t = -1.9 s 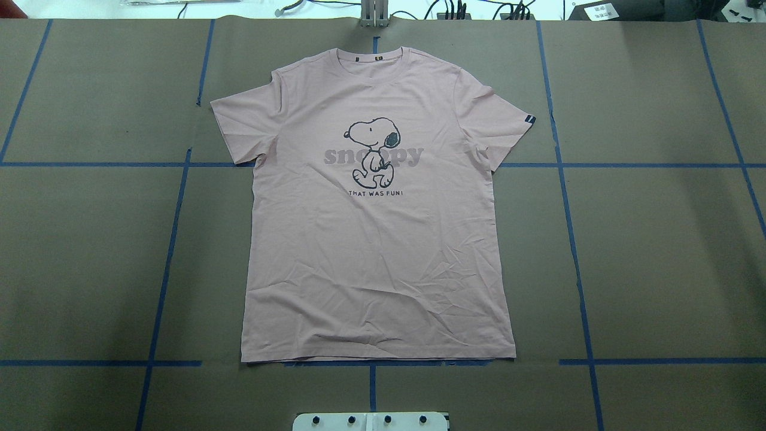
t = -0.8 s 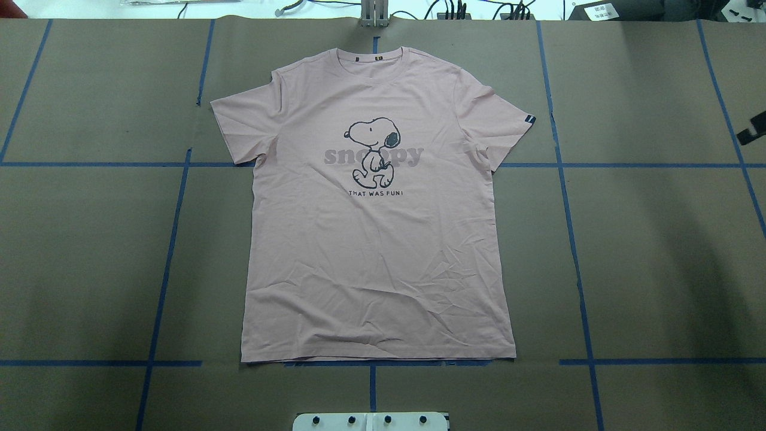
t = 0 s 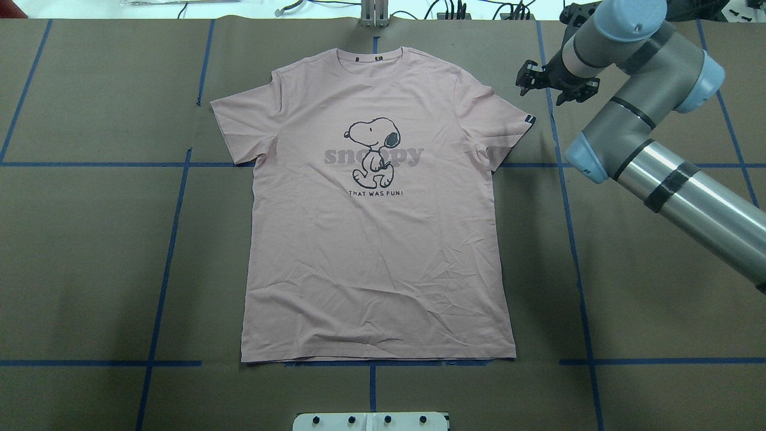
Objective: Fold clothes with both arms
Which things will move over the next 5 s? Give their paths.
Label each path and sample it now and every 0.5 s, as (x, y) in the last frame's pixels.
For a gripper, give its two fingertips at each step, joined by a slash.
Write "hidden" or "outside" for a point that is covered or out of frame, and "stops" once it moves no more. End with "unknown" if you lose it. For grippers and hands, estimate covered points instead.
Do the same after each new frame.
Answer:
robot's left gripper: outside outside outside outside outside outside outside outside outside/(13, 118) (144, 110)/(178, 112) (202, 104)/(232, 105)
robot's right gripper: (522, 94)/(556, 103) (513, 98)/(540, 107) (516, 110)/(541, 119) (520, 117)/(535, 122) (519, 114)/(519, 115) (469, 101)/(470, 101) (440, 97)/(441, 98) (423, 99)/(438, 103) (413, 97)/(451, 108) (454, 119)/(497, 132) (493, 139)/(536, 153)

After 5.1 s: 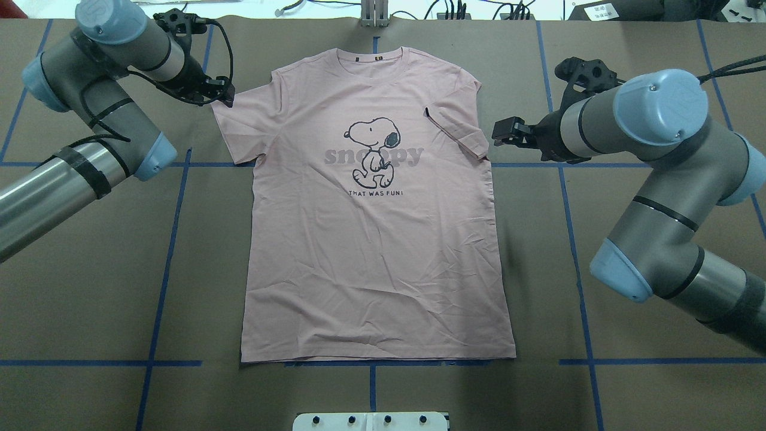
robot's left gripper: (204, 104)/(233, 105) (204, 105)/(221, 106) (207, 102)/(223, 103) (214, 104)/(222, 104) (238, 97)/(238, 97) (284, 84)/(284, 84) (302, 77)/(303, 77) (297, 94)/(320, 91) (251, 141)/(283, 137) (243, 151)/(277, 147) (242, 152)/(277, 148)
robot's right gripper: (497, 141)/(539, 155) (506, 145)/(549, 159) (506, 142)/(549, 156) (507, 137)/(549, 152) (500, 133)/(543, 147) (499, 132)/(541, 147) (498, 133)/(541, 148) (473, 151)/(515, 167) (436, 223)/(476, 248) (466, 296)/(501, 319) (490, 327)/(523, 350)

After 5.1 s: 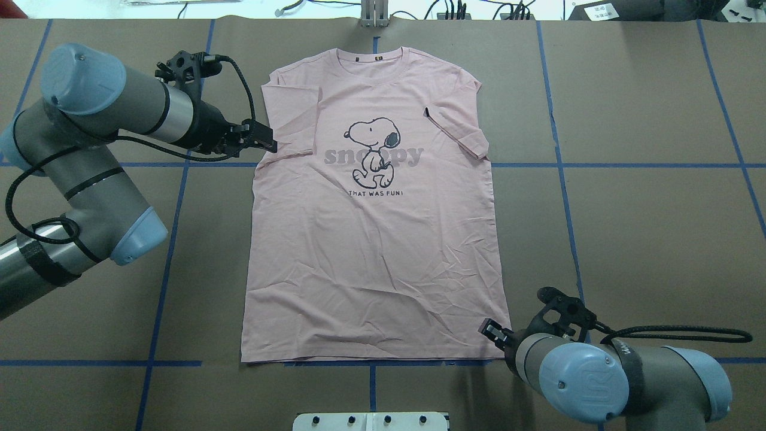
pink Snoopy T-shirt: (375, 215) (375, 215) (375, 216) (378, 218) (378, 218) (378, 218) (378, 218) (378, 218) (378, 218) (383, 239) (388, 249)
robot's left gripper: (242, 152)/(276, 148) (240, 153)/(275, 149) (240, 153)/(275, 149) (241, 158)/(277, 151) (249, 256)/(287, 242) (247, 350)/(285, 332) (238, 379)/(273, 362) (245, 378)/(265, 368) (257, 370)/(258, 370) (256, 379)/(256, 379) (242, 397)/(243, 397)
robot's right gripper: (490, 331)/(522, 353) (492, 340)/(522, 360) (498, 344)/(519, 357) (506, 350)/(507, 351) (501, 349)/(502, 350) (501, 348)/(502, 349) (500, 348)/(501, 348) (502, 347)/(502, 348) (502, 346)/(503, 347) (507, 370)/(508, 370) (532, 363)/(533, 364)

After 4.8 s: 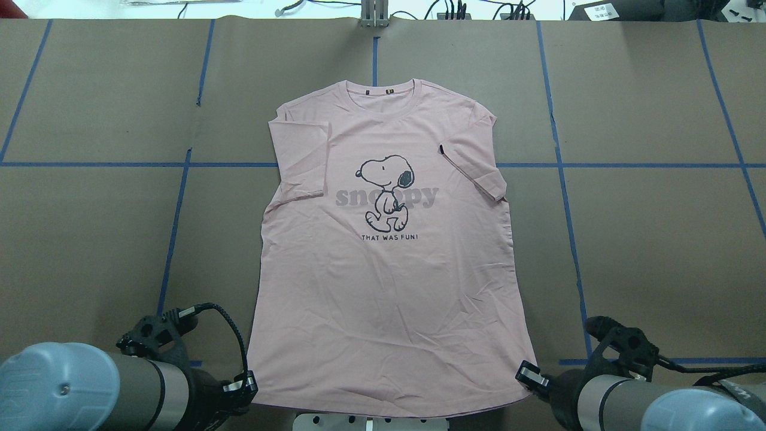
pink Snoopy T-shirt: (388, 259) (387, 233) (385, 197) (384, 185) (383, 173) (384, 167) stops
robot's left gripper: (246, 404)/(247, 404) (263, 318)/(264, 318) (265, 189)/(265, 189) (254, 128)/(254, 128) (265, 109)/(265, 109) (269, 105)/(269, 105) (266, 101)/(277, 96) (259, 100)/(275, 92) (255, 99)/(271, 91) (249, 87)/(265, 79) (245, 87)/(261, 79)
robot's right gripper: (528, 382)/(528, 383) (517, 295)/(518, 296) (495, 177)/(496, 178) (506, 121)/(506, 122) (491, 106)/(491, 106) (491, 106)/(492, 107) (480, 100)/(500, 110) (486, 147)/(514, 164) (492, 200)/(519, 219) (490, 212)/(516, 229) (494, 219)/(517, 234)

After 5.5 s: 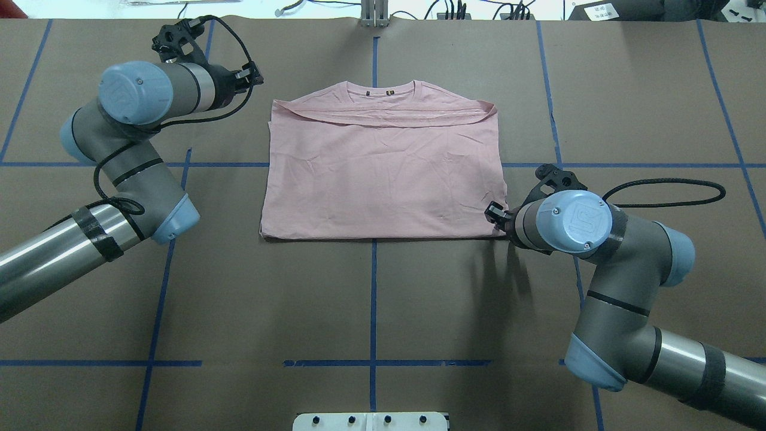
pink Snoopy T-shirt: (384, 166) (384, 167) (399, 188) (446, 277) (450, 295) (452, 305) (452, 305) (452, 305) (452, 305) (449, 302) (428, 285)
robot's left gripper: (246, 88)/(261, 79) (246, 88)/(262, 80) (249, 85)/(264, 77) (254, 106)/(269, 95) (252, 137)/(266, 125) (270, 235)/(292, 221) (285, 287)/(308, 274) (290, 294)/(312, 282) (296, 293)/(308, 287) (306, 288)/(306, 288) (285, 248)/(285, 248)
robot's right gripper: (496, 224)/(515, 236) (509, 234)/(510, 235) (517, 262)/(518, 262) (529, 415)/(529, 416) outside (505, 288)/(547, 319) (503, 235)/(543, 262) stops

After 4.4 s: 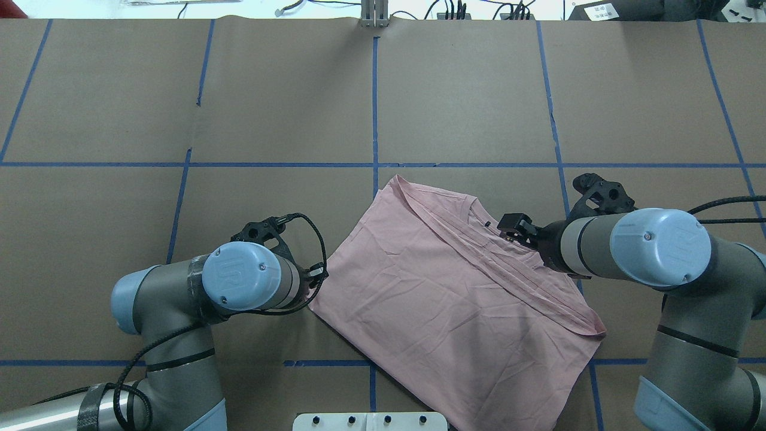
pink Snoopy T-shirt: (454, 305) (432, 289) (409, 270) (363, 229) (346, 207) stops
robot's left gripper: (306, 289)/(307, 289) (291, 260)/(291, 260) (266, 190)/(266, 190) (277, 99)/(277, 99) (266, 79)/(280, 73) (253, 97)/(267, 90) (254, 98)/(269, 91) (255, 99)/(270, 92) (256, 99)/(270, 92) (279, 153)/(294, 143) (269, 271)/(288, 258)
robot's right gripper: (504, 233)/(544, 260) (504, 233)/(544, 259) (498, 230)/(538, 257) (473, 218)/(512, 246) (440, 212)/(479, 239) (401, 250)/(438, 273) (402, 275)/(435, 296) (402, 285)/(422, 298) (409, 294)/(410, 295) stops

